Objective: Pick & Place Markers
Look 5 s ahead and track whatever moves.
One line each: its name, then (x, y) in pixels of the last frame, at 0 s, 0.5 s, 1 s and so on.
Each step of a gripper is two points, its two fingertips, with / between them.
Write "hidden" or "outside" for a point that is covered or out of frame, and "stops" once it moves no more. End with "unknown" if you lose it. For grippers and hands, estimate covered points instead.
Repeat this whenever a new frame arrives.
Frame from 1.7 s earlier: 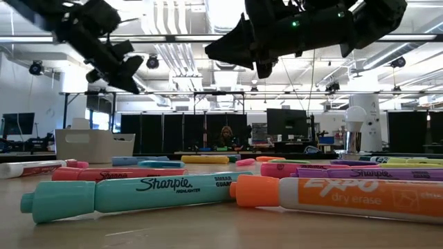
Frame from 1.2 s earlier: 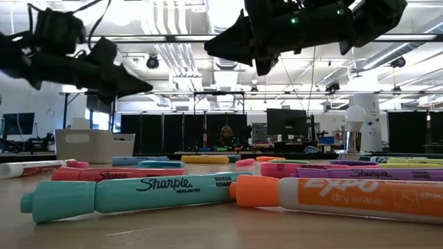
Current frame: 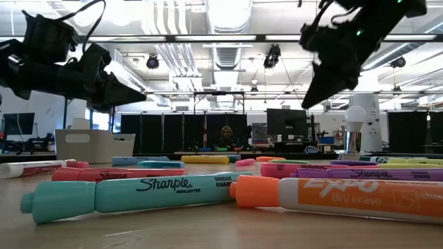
green highlighter: (289, 163) (289, 163) (289, 163) (289, 163) (267, 144) (246, 125) (217, 97) (203, 80) (201, 69) (201, 68) (182, 74)
robot's left gripper: (143, 98)/(143, 98) (143, 101)/(143, 101) (143, 102)/(143, 102) (143, 102)/(143, 102) (143, 102)/(143, 102) (143, 100)/(143, 100) (150, 95)/(149, 91) (170, 62)/(167, 52) (198, 60)/(197, 51) (201, 55)/(201, 53) (195, 53)/(196, 51)
robot's right gripper: (303, 109)/(303, 109) (299, 120)/(299, 120) (300, 141)/(303, 141) (300, 162)/(303, 161) (298, 167)/(299, 167) (255, 132)/(255, 132) (225, 114)/(226, 115) (208, 88)/(209, 89) (206, 81)/(206, 82) (205, 79)/(206, 80) (206, 84)/(209, 89)

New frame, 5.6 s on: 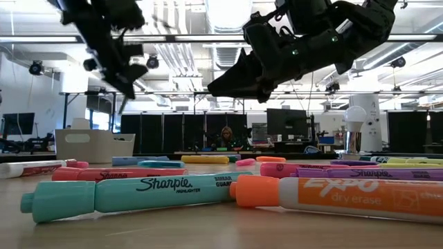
robot's left gripper: (129, 97)/(131, 97) (100, 124)/(102, 125) (95, 127)/(100, 130) (101, 113)/(104, 115) (137, 95)/(137, 94) (140, 80)/(140, 80) (140, 85)/(140, 85) (140, 86)/(140, 86) (139, 88)/(139, 88) stops
robot's right gripper: (208, 89)/(211, 93) (209, 90)/(211, 93) (209, 91)/(210, 93) (209, 91)/(211, 93) (209, 92)/(210, 93) (211, 91)/(214, 93) (236, 56)/(241, 64) (275, 49)/(278, 60) (308, 40)/(309, 59) (362, 64)/(347, 81) outside/(412, 156)

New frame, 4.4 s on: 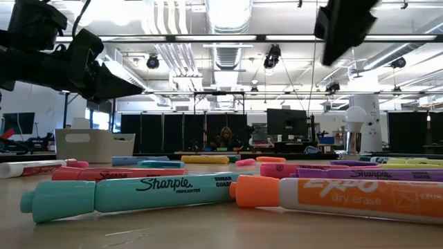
purple Sharpie highlighter: (374, 176) (373, 177) (371, 177) (369, 177) (366, 177) (363, 177) (341, 160) (231, 74) (160, 2) (167, 1) (168, 2)
robot's left gripper: (139, 90)/(139, 90) (139, 91)/(139, 91) (139, 90)/(139, 90) (139, 90)/(139, 90) (140, 96)/(140, 96) (146, 114)/(146, 110) (149, 100)/(144, 91) (151, 49)/(141, 39) (158, 14)/(148, 2) outside outside
robot's right gripper: (340, 42)/(331, 64) (442, 148)/(408, 147) outside/(428, 176) outside/(441, 187) outside/(439, 193) outside/(437, 195) (442, 179)/(427, 178) (264, 99)/(262, 101) (164, 11)/(167, 18) (170, 19)/(173, 25) (169, 20)/(172, 26)

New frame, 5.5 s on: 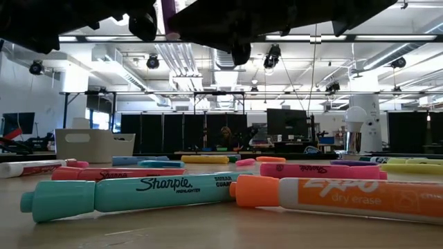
purple Sharpie highlighter: (169, 3) (158, 26) hidden hidden hidden hidden hidden hidden hidden hidden hidden
robot's left gripper: outside (175, 2)/outside (87, 82)/(86, 80) (32, 95)/(31, 93) outside outside outside outside (105, 64)/(105, 63) (146, 61)/(146, 61) (150, 89)/(150, 89)
robot's right gripper: (168, 22)/(172, 30) (172, 38)/(180, 50) (176, 51)/(182, 59) (177, 53)/(182, 58) (178, 54)/(181, 58) (178, 54)/(181, 58) (179, 58)/(182, 61) (180, 59)/(182, 62) (181, 64)/(183, 66) (192, 62)/(194, 64) (283, 86)/(283, 88)

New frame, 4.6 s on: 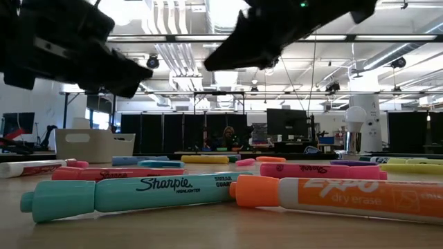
dark green Expo marker: (396, 160) (396, 160) (396, 160) (396, 160) (395, 160) (395, 160) (408, 126) (431, 68) hidden hidden hidden
robot's left gripper: (147, 73)/(147, 73) (150, 89)/(150, 89) (148, 98)/(148, 98) (147, 99)/(147, 99) (147, 99)/(147, 99) (146, 102)/(146, 102) (147, 75)/(147, 75) (136, 56)/(136, 56) (136, 64)/(136, 64) (136, 66)/(136, 66) (136, 70)/(136, 70)
robot's right gripper: (204, 66)/(206, 68) (304, 93)/(304, 95) (402, 142)/(405, 138) (409, 162)/(415, 160) (394, 158)/(404, 155) (394, 168)/(401, 166) (421, 143)/(424, 143) outside outside outside outside

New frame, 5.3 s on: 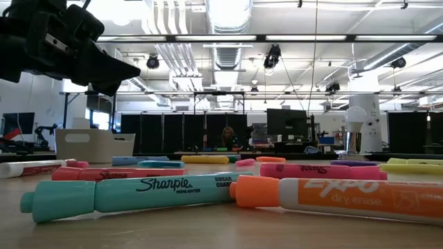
robot's left gripper: (136, 71)/(136, 71) (137, 71)/(136, 71) (136, 72)/(136, 72) (136, 74)/(136, 74) (136, 74)/(136, 74) (137, 80)/(137, 80) (137, 87)/(137, 87) stops
robot's right gripper: outside outside outside (353, 67)/(353, 69) (282, 97)/(283, 98) (265, 130)/(270, 132) (264, 154)/(272, 155) (266, 156)/(272, 156) (257, 149)/(269, 151) (261, 160)/(273, 159) (269, 162)/(274, 161)

